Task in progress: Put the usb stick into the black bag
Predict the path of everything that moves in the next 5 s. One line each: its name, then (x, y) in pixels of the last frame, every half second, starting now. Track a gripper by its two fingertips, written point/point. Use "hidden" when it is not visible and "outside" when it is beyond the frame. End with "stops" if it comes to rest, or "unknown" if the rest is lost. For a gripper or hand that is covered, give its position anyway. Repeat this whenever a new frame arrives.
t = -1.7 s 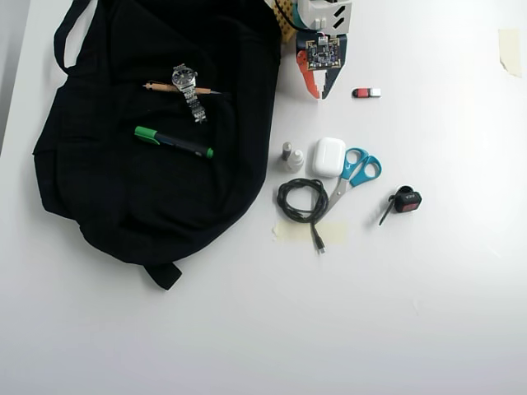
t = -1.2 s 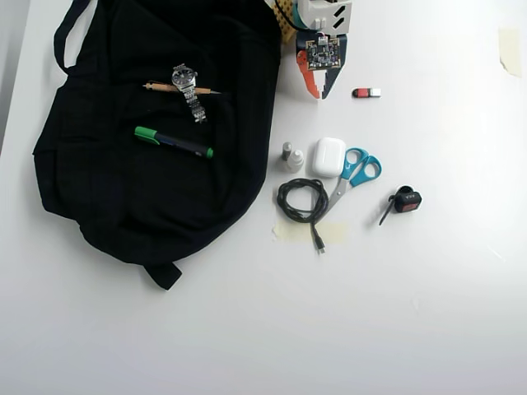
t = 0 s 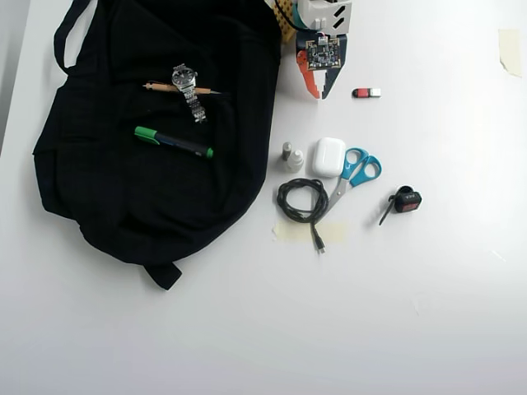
orange and grey gripper: (318, 98)/(324, 99) (318, 98)/(324, 99) (319, 98)/(324, 99) (342, 100)/(348, 99) (381, 89)/(386, 87) (387, 75)/(391, 72) (381, 71)/(386, 70) (375, 73)/(380, 76) (361, 79)/(366, 83) (353, 88)/(358, 91) (387, 97)/(392, 95)

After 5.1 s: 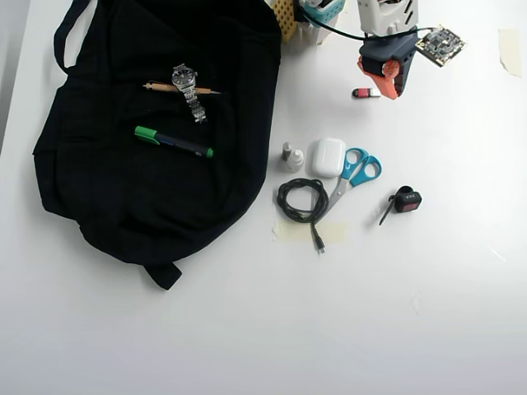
orange and grey gripper: (394, 99)/(399, 95) (389, 91)/(388, 89) (385, 85)/(380, 84) (380, 77)/(375, 75) (390, 77)/(369, 61) (397, 93)/(377, 72) (388, 93)/(370, 70) (382, 95)/(366, 69) (385, 103)/(371, 74) (389, 106)/(380, 76) (392, 105)/(385, 76)

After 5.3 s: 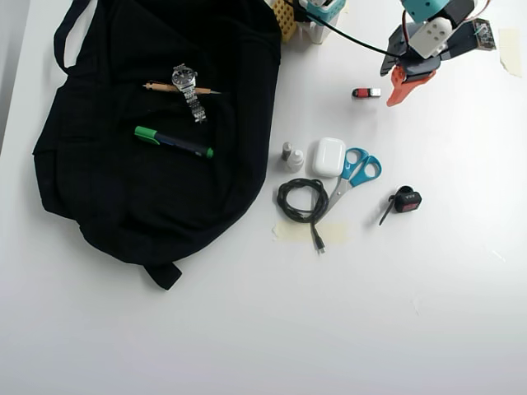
orange and grey gripper: (389, 105)/(382, 76) (383, 106)/(378, 77) (378, 108)/(373, 78) (377, 112)/(371, 83) (376, 114)/(371, 85) (377, 114)/(372, 84) (377, 108)/(373, 83) (376, 101)/(372, 83) (374, 97)/(371, 82) (372, 93)/(370, 82) (372, 92)/(370, 81)

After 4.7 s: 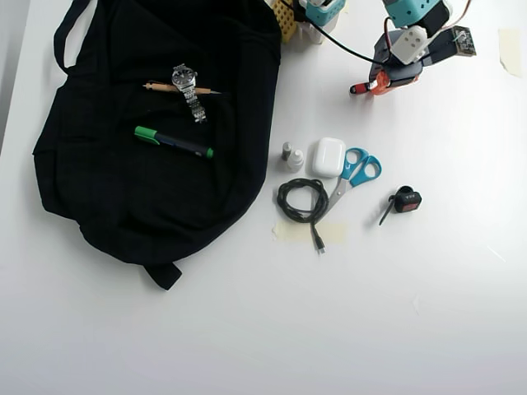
red and silver usb stick: (364, 87) (364, 87) (361, 83) (387, 79) (412, 75) (420, 75) (402, 83) (384, 90) (312, 89) (226, 68) (193, 59)
orange and grey gripper: (372, 92)/(370, 81) (372, 92)/(370, 81) (370, 87)/(366, 77) (396, 83)/(393, 73) (423, 78)/(420, 69) (430, 79)/(429, 70) (407, 86)/(412, 79) (385, 93)/(395, 89) (305, 90)/(321, 90) (217, 63)/(226, 70) (177, 21)/(187, 44)

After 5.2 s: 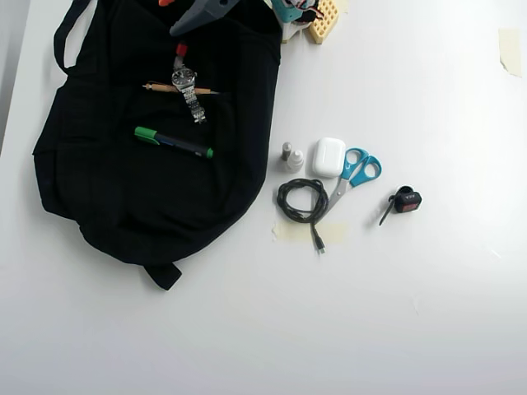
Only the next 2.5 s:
red and silver usb stick: (180, 55) (170, 58) stops
orange and grey gripper: (161, 4)/(171, 34) (250, 53)/(256, 56) (288, 77)/(295, 79) (297, 92)/(303, 93) (298, 104)/(303, 106) (301, 97)/(306, 99)

